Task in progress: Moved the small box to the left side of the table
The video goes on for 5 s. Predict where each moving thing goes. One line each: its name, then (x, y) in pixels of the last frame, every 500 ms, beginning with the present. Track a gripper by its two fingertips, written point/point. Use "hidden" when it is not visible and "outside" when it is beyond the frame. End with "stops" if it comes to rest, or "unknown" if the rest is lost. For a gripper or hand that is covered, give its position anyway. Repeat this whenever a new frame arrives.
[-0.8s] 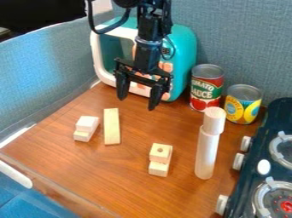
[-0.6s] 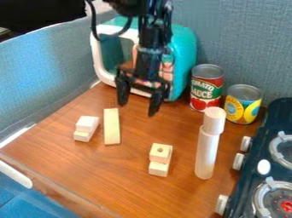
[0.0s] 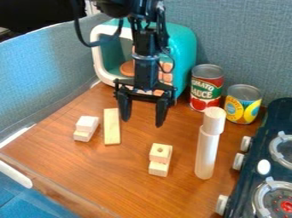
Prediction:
small wooden block with hole: (160, 153) (160, 153) (160, 153) (160, 153) (159, 153) (157, 152) (151, 153) (127, 134) (105, 127) (98, 120) (92, 114)
black robot gripper: (125, 122)/(158, 127) (136, 136)/(170, 142) (145, 147)/(181, 153) (140, 148)/(175, 155) (137, 149)/(171, 155) (140, 150)/(167, 155) (138, 152)/(162, 156) (115, 134)/(138, 137) (94, 127)/(116, 129) (87, 121)/(108, 122) (81, 114)/(102, 115)

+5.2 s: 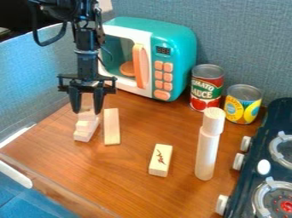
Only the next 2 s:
black robot gripper: (76, 113)/(97, 114) (77, 116)/(97, 117) (78, 116)/(99, 118) (77, 117)/(101, 118) (73, 117)/(104, 117)

